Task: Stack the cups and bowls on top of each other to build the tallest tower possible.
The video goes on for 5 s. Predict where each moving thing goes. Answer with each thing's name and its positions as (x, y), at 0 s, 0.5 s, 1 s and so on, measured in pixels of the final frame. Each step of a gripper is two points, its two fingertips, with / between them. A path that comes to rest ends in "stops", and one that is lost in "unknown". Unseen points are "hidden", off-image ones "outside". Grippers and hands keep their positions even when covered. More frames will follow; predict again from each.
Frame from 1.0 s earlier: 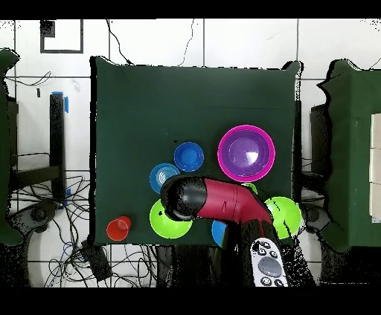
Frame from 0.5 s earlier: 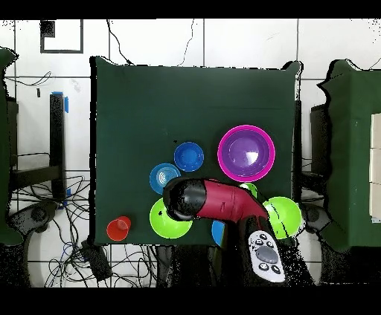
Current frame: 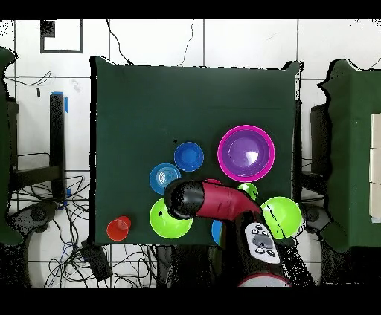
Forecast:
lime green bowl: (171, 218) (171, 218) (171, 218) (171, 218) (171, 217) (171, 218) (169, 217) (163, 216) stops
gripper: (183, 194)/(194, 197) (183, 196)/(193, 200) (181, 202)/(192, 205) (181, 204)/(192, 208) (181, 206)/(192, 209) (180, 209)/(191, 211) (177, 212)/(188, 213) (176, 209)/(187, 210) (179, 204)/(190, 205) stops

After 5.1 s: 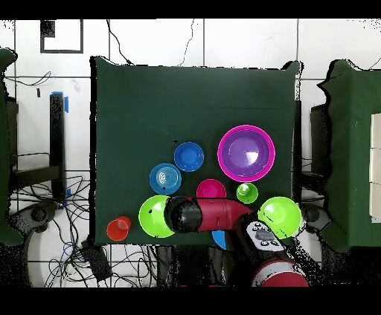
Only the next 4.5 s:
lime green bowl: (160, 216) (160, 216) (160, 216) (160, 216) (160, 217) (158, 217) (154, 217) (154, 213) (158, 199) (161, 194)
light blue ribbed cup: (166, 179) (166, 179) (166, 179) (166, 179) (166, 179) (166, 179) (166, 179) (166, 176) (169, 166) (169, 165)
dark blue cup: (189, 157) (189, 157) (189, 157) (189, 157) (189, 157) (189, 157) (189, 157) (190, 155) (194, 149) (195, 148)
gripper: (178, 204)/(189, 205) (180, 203)/(191, 205) (180, 203)/(191, 205) (175, 204)/(186, 205) (172, 209)/(182, 210) (169, 213)/(179, 214) (173, 213)/(173, 213) (173, 210)/(173, 210) (179, 199)/(179, 199) (183, 192)/(183, 192)

